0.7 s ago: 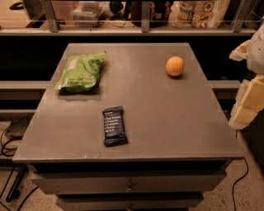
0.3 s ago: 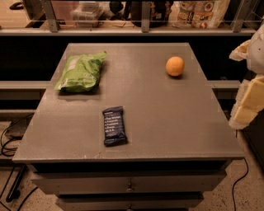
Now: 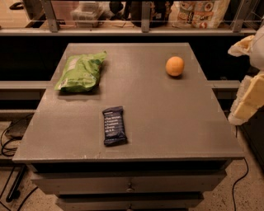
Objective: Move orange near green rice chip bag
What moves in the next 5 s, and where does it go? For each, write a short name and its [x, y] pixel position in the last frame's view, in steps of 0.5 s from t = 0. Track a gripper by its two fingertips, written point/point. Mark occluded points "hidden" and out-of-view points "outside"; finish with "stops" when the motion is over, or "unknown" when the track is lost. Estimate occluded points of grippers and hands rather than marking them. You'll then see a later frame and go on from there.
orange: [175, 66] [175, 66] [175, 66] [175, 66] [175, 66] [175, 66] [175, 66] [175, 66] [175, 66] [172, 68] [168, 59]
robot gripper: [233, 122]/[229, 52] [218, 98]/[220, 33] [213, 91]/[217, 27] [201, 88]/[211, 31] [189, 85]/[202, 36] [178, 83]/[194, 42] [172, 82]/[190, 47] [167, 81]/[183, 52] [163, 80]/[177, 56] [160, 72]/[168, 59] [156, 64]/[163, 50]

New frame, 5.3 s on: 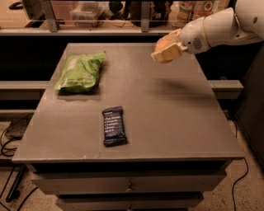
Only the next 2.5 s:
orange: [165, 52] [157, 52] [140, 56] [121, 62] [113, 64] [110, 66]
robot gripper: [153, 56]/[159, 42] [145, 56]/[151, 42] [130, 60]/[134, 45] [110, 65]/[115, 52] [102, 68]/[108, 55] [100, 69]/[105, 56]

